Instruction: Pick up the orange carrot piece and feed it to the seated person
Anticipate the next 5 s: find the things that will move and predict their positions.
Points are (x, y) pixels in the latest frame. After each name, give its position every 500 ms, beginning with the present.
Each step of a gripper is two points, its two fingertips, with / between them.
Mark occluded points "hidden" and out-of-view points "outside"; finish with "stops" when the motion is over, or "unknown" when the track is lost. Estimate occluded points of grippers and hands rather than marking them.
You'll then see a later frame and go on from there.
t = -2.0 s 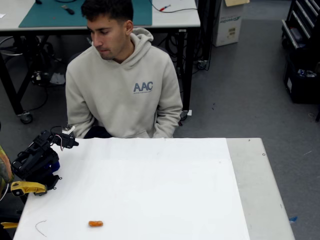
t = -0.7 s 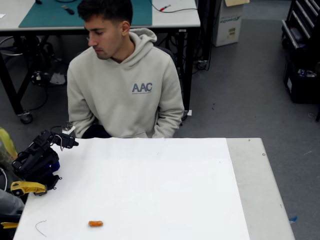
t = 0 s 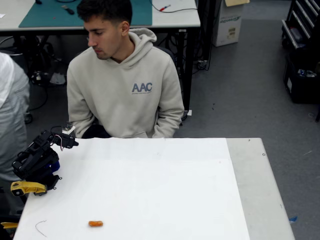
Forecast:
gripper: (77, 146)/(77, 147) (77, 146)/(77, 147) (77, 146)/(77, 147) (77, 146)/(77, 147) (78, 146)/(78, 146) (82, 150)/(82, 150) (95, 153)/(95, 153) (109, 168)/(109, 168) (111, 189)/(111, 189) (111, 201)/(111, 201) (96, 217)/(96, 217)

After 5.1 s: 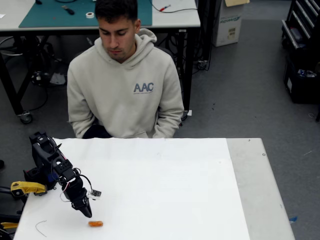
gripper: (94, 219)/(94, 219) (95, 218)/(95, 218) (98, 216)/(98, 216) (91, 221)/(91, 221) (90, 222)/(90, 222) (94, 223)/(94, 223) (97, 223)/(96, 223) (96, 224)/(87, 228) (95, 224)/(85, 228) (94, 225)/(84, 229) (91, 227)/(81, 230)

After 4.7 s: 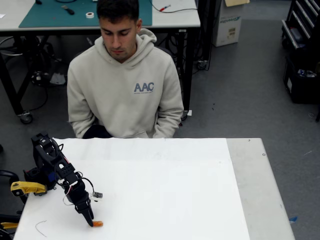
orange carrot piece: (96, 224) (96, 224) (96, 223) (96, 223) (96, 223) (106, 221) (135, 164) (131, 110) (120, 93) (113, 81) (114, 77)
gripper: (94, 225)/(84, 229) (92, 227)/(82, 230) (92, 229)/(83, 232) (92, 229)/(88, 230) (92, 229)/(89, 230) (100, 225)/(97, 226) (130, 171)/(128, 175) (128, 111)/(128, 115) (116, 88)/(118, 91) (110, 82)/(111, 85) (111, 76)/(113, 79)

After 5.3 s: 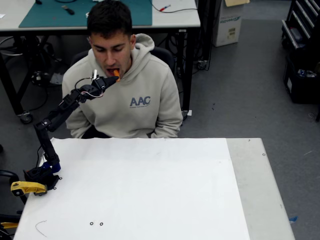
orange carrot piece: (117, 76) (117, 75) (117, 73) (117, 72) (118, 71) (118, 70) (118, 68) stops
gripper: (115, 76)/(116, 79) (115, 76)/(116, 78) (113, 75)/(115, 78) (114, 75)/(119, 83) (128, 87)/(131, 96) (135, 108)/(136, 113) (131, 124)/(131, 124) (110, 120)/(110, 120) (99, 126)/(99, 126) (87, 132)/(87, 132) (84, 145)/(84, 145)

